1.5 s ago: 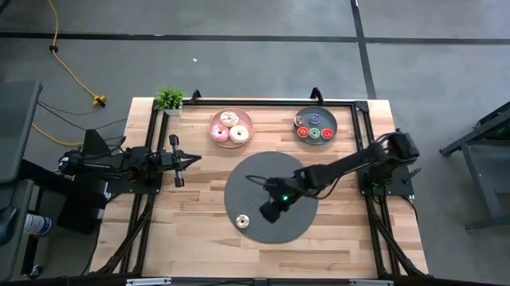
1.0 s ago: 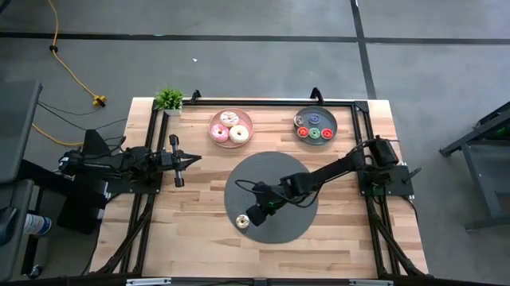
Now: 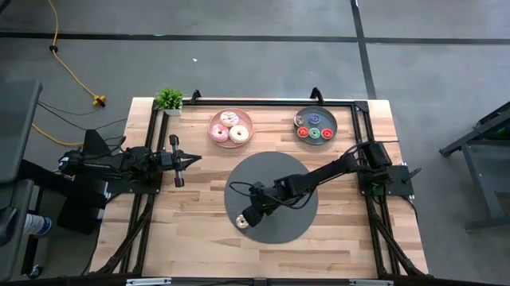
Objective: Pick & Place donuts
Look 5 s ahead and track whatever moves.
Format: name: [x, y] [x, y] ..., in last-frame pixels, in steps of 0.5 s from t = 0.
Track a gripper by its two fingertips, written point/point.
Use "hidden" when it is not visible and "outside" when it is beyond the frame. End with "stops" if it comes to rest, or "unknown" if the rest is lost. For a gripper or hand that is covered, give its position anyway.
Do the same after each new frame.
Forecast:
robot's right gripper: [250, 218]/[256, 213] [248, 219]/[256, 215] [245, 221]/[253, 216] [245, 221]/[252, 216] [243, 222]/[250, 218] stops

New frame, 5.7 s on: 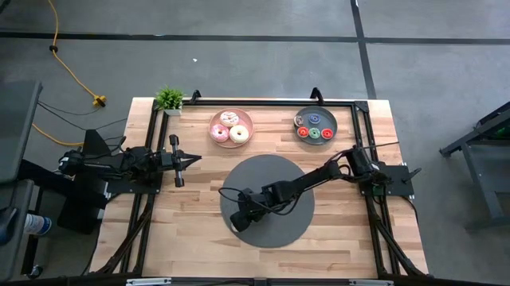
small white donut with chocolate drizzle: [237, 226] hidden hidden hidden hidden hidden hidden hidden hidden [325, 121] [326, 122]
robot's right gripper: [239, 226]/[246, 222] [242, 225]/[246, 222] [234, 221]/[237, 220] [228, 204]/[231, 202] [247, 163]/[250, 161] [289, 132]/[292, 131] [314, 125]/[317, 125] [330, 115]/[333, 115] [327, 119]/[330, 120] stops

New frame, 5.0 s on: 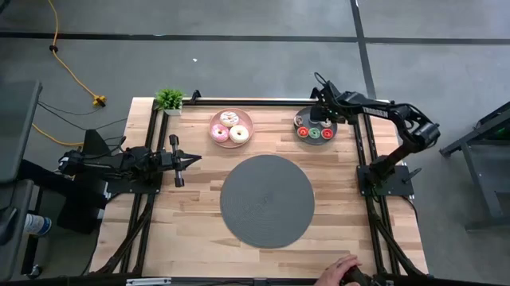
robot's right gripper: [325, 120]/[333, 120] [312, 110]/[320, 108] [276, 136]/[281, 130] [288, 144]/[288, 144] [319, 150]/[319, 149] [326, 169]/[326, 169] [319, 169]/[319, 169] [318, 165]/[318, 165] [315, 166]/[315, 166] [315, 171]/[315, 171] [315, 170]/[315, 170]

